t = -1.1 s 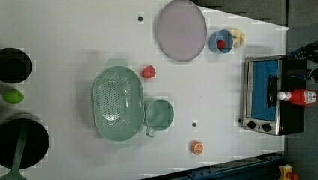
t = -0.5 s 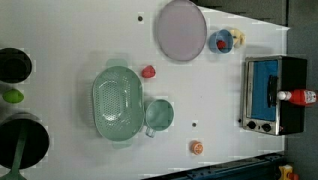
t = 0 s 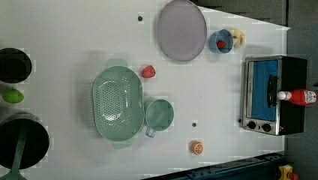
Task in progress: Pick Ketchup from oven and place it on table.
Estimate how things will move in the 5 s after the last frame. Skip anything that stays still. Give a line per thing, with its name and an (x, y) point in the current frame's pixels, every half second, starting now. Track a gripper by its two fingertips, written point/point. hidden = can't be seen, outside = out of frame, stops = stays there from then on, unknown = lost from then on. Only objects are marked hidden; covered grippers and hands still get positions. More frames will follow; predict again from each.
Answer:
red ketchup bottle: (300, 97) (300, 97) (300, 97) (300, 97) (300, 93) (307, 86) (300, 67) (258, 71) (219, 89) (213, 94) (206, 92)
black robot gripper: outside outside outside (306, 84)/(305, 107) (303, 85)/(302, 103) (306, 78)/(305, 96) (296, 57)/(301, 78) (249, 63)/(261, 81) (212, 83)/(224, 97) (208, 87)/(219, 100) (216, 72)/(224, 91)

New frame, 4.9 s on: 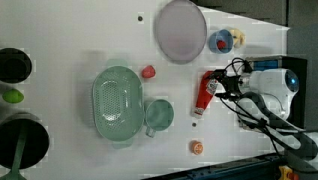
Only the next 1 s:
black robot gripper: (207, 78)/(215, 95) (245, 57)/(255, 78) (275, 57)/(283, 81)

